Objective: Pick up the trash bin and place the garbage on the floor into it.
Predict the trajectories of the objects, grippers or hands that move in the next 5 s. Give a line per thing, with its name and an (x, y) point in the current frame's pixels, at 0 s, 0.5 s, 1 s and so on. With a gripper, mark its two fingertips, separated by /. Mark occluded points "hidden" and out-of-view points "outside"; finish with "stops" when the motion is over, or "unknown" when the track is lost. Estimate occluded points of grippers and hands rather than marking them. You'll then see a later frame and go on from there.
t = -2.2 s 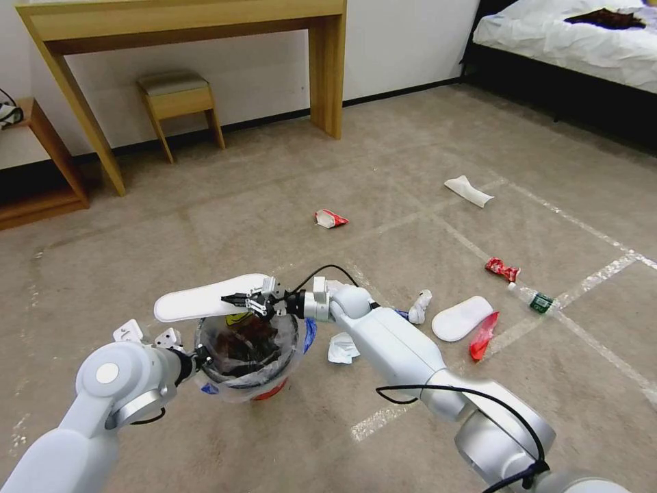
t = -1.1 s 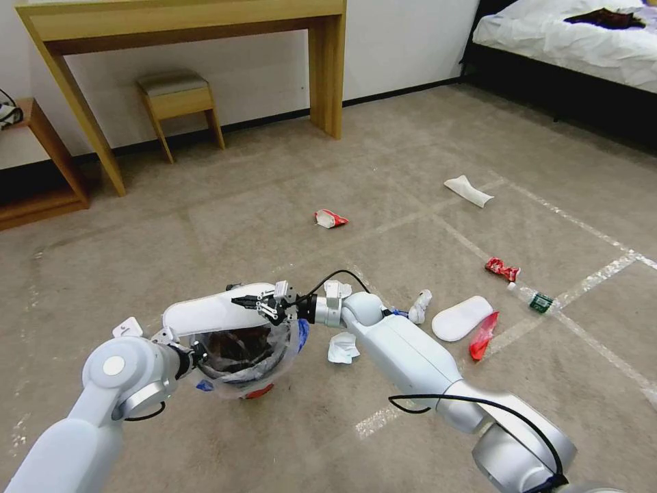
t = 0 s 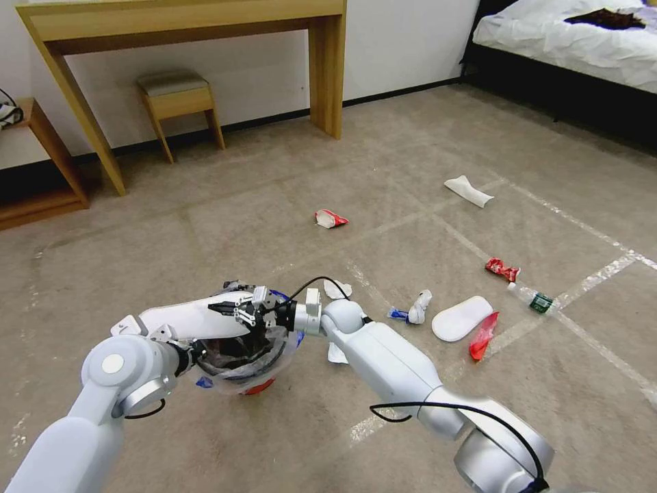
red trash bin with plastic liner: (242, 340) (238, 332) (235, 335) (232, 336) (232, 333) (232, 332) (232, 335) (233, 340) (232, 344) (226, 342) (221, 340)
white slipper: (198, 318) (204, 319) (210, 318) (214, 317) (213, 318) (211, 318) (210, 321) (208, 326) (206, 330) (198, 329) (191, 327)
robot's left gripper: (203, 356)/(205, 355) (198, 351)/(199, 350) (198, 351)/(200, 350) (195, 350)/(197, 348) (196, 347)/(198, 345) (196, 346)/(198, 344) (193, 347)/(195, 346) (192, 353)/(193, 352) (191, 358)/(192, 357) (183, 350)/(185, 349) (173, 353)/(175, 351)
robot's right gripper: (214, 306)/(214, 306) (231, 308)/(231, 308) (244, 306)/(244, 306) (242, 309)/(242, 309) (246, 306)/(242, 314) (256, 291)/(241, 318) (263, 274)/(243, 305) (268, 248)/(247, 276) (301, 198)/(276, 220) (477, 198)/(441, 209) (549, 248)/(503, 245)

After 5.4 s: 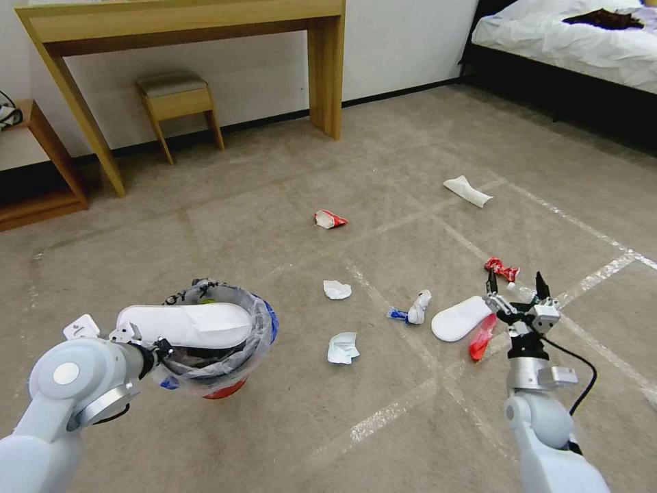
red trash bin with plastic liner: (217, 339) (209, 342) (206, 342) (203, 342) (202, 342) (203, 341) (203, 341) (203, 341) (205, 340) stops
white slipper: (185, 326) (178, 328) (174, 328) (170, 328) (169, 327) (170, 327) (170, 327) (170, 327) (172, 326) stops
pale blue tissue: (343, 348) (343, 348) (343, 348) (343, 348) (343, 351) (343, 361) (344, 372) (346, 381) stops
robot's left gripper: (169, 354)/(171, 352) (162, 356)/(164, 355) (149, 356)/(151, 354) (151, 357)/(153, 355) (153, 356)/(155, 355) (153, 355)/(155, 353) (155, 355)/(156, 354) (155, 355)/(157, 353) (158, 355)/(159, 354) stops
robot's right gripper: (541, 274)/(494, 269) (513, 282)/(468, 280) (494, 281)/(451, 279) (494, 280)/(451, 279) (508, 280)/(464, 277) (507, 282)/(463, 279) (503, 281)/(459, 279) (507, 266)/(461, 268) (518, 240)/(472, 248) (511, 259)/(469, 271) (529, 285)/(490, 290)

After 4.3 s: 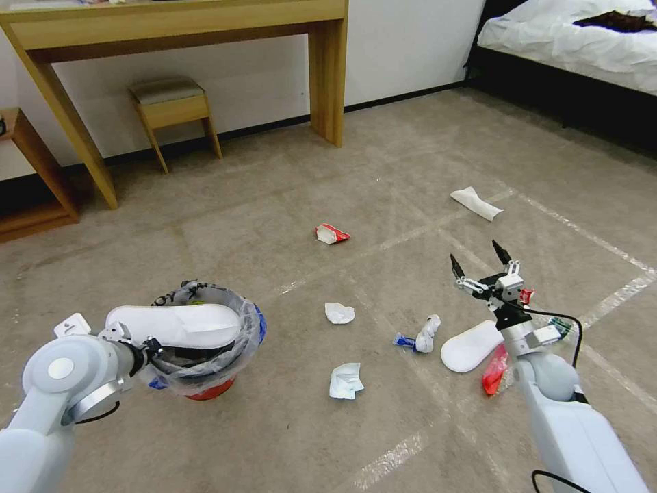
robot's right gripper: (496, 244)/(454, 258) (541, 285)/(499, 288) (471, 291)/(444, 310) (410, 325)/(400, 361) (362, 333)/(358, 370) (314, 343)/(312, 381) (316, 345)/(316, 381) (334, 338)/(335, 373) (345, 345)/(348, 381) (348, 362)/(350, 397) (356, 362)/(354, 395)

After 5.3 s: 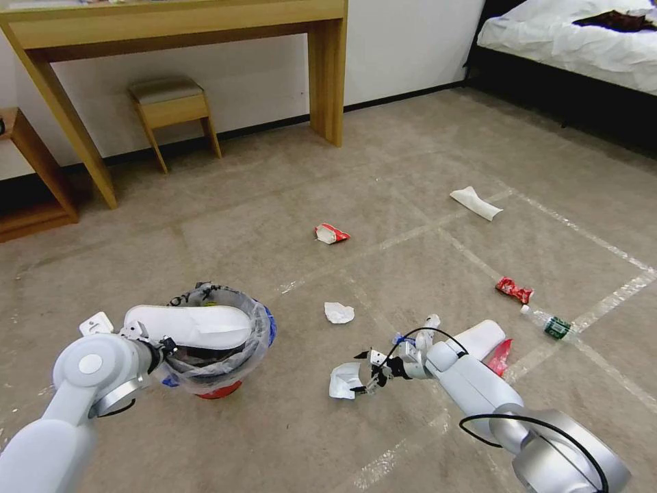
pale blue tissue: (346, 381) (346, 381) (346, 381) (346, 381) (346, 381) (346, 381) (343, 385) (339, 390) (338, 391) (339, 371) (340, 338)
robot's right gripper: (359, 357)/(355, 389) (353, 353)/(346, 383) (354, 356)/(346, 385) (355, 353)/(346, 380) (349, 354)/(339, 380) (346, 357)/(335, 383) (345, 363)/(334, 386) (338, 376)/(333, 385) (336, 379)/(334, 384) (337, 375)/(337, 375) (332, 343)/(332, 344)

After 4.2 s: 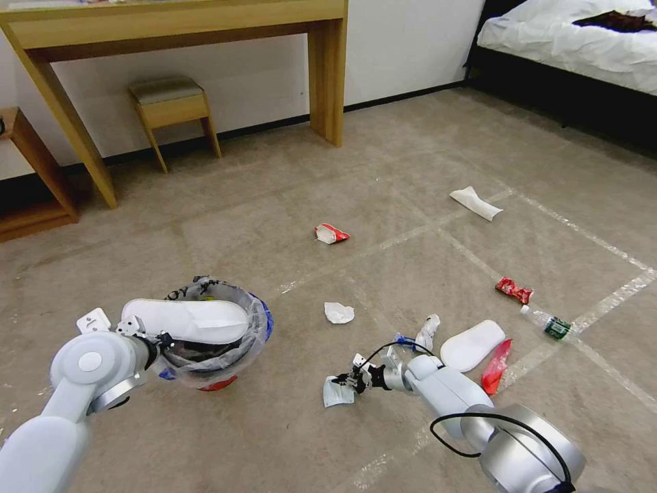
red trash bin with plastic liner: (214, 334) (214, 334) (214, 335) (215, 336) (218, 336) (224, 333) (241, 327) (249, 323) stops
white slipper: (185, 320) (185, 321) (186, 321) (188, 322) (191, 323) (197, 320) (213, 314) (221, 312) (222, 311) (224, 312) (231, 313)
pale blue tissue: (339, 391) (340, 358) (341, 325) (347, 281) (346, 244) (298, 260) (240, 283) (234, 301) (247, 310) (248, 318) (254, 319)
robot's left gripper: (168, 346)/(170, 345) (168, 347)/(170, 346) (170, 346)/(171, 345) (169, 349)/(171, 348) (172, 349)/(174, 347) (179, 345)/(181, 343) (191, 340)/(193, 339) (205, 336)/(207, 335) (202, 337)/(204, 336) (204, 335)/(206, 334) (208, 334)/(210, 333)
robot's right gripper: (336, 378)/(336, 379) (337, 373)/(337, 373) (337, 316)/(337, 316) (365, 254)/(365, 254) (352, 227)/(352, 227) (307, 243)/(307, 243) (238, 261)/(238, 261) (227, 285)/(227, 285) (241, 289)/(241, 289) (251, 303)/(251, 304) (256, 307)/(256, 308)

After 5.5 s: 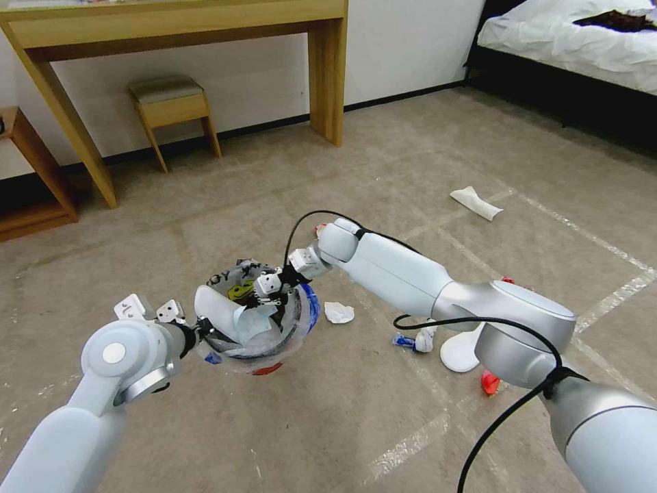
red trash bin with plastic liner: (258, 317) (258, 317) (258, 317) (258, 317) (254, 320) (247, 325) (244, 327) (245, 328) (249, 330) (253, 330) (254, 328)
white slipper: (237, 317) (237, 317) (237, 317) (237, 317) (234, 320) (227, 324) (224, 326) (225, 327) (228, 330) stops
robot's left gripper: (212, 331)/(213, 329) (212, 330)/(213, 329) (213, 329)/(215, 328) (212, 330)/(214, 329) (210, 332)/(212, 331) (202, 337)/(203, 336) (197, 339)/(199, 338) (200, 339)/(202, 338) (201, 344)/(203, 343) (206, 345)/(207, 343) (208, 343)/(210, 341)
robot's right gripper: (245, 307)/(245, 307) (231, 302)/(233, 305) (229, 289)/(241, 313) (236, 280)/(258, 316) (240, 281)/(269, 313) (228, 248)/(252, 288) (306, 164)/(295, 204) (417, 182)/(394, 210) (487, 188)/(455, 208) (541, 229)/(498, 243) (553, 273)/(510, 278)

